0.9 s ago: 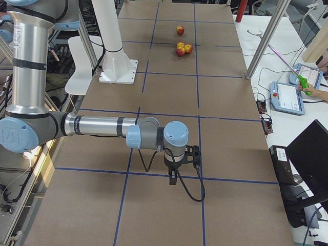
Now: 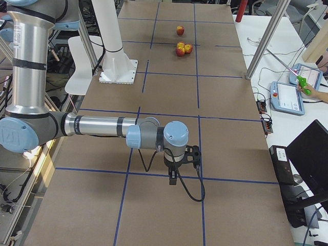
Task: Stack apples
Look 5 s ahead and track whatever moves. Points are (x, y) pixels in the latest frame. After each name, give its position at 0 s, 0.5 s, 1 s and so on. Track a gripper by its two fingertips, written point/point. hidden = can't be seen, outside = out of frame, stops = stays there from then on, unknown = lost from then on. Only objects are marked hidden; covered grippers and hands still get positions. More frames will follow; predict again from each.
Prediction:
red-yellow apple: (180, 30) (180, 30) (180, 30) (180, 30) (180, 30) (180, 30) (181, 29) (182, 28) (183, 31) (183, 37) (183, 41)
right gripper: outside outside outside outside (182, 29)/(182, 25) (181, 32)/(182, 28) (182, 31)/(182, 28) (184, 30)/(183, 27) (185, 33)/(184, 29) (185, 39)/(184, 35) (186, 44)/(184, 40)

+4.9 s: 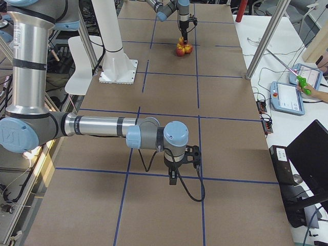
right gripper: (186, 44)/(184, 39) (186, 44)/(184, 40) (186, 45)/(184, 40) (189, 34)/(188, 30) (193, 20)/(192, 16) outside outside outside outside outside outside

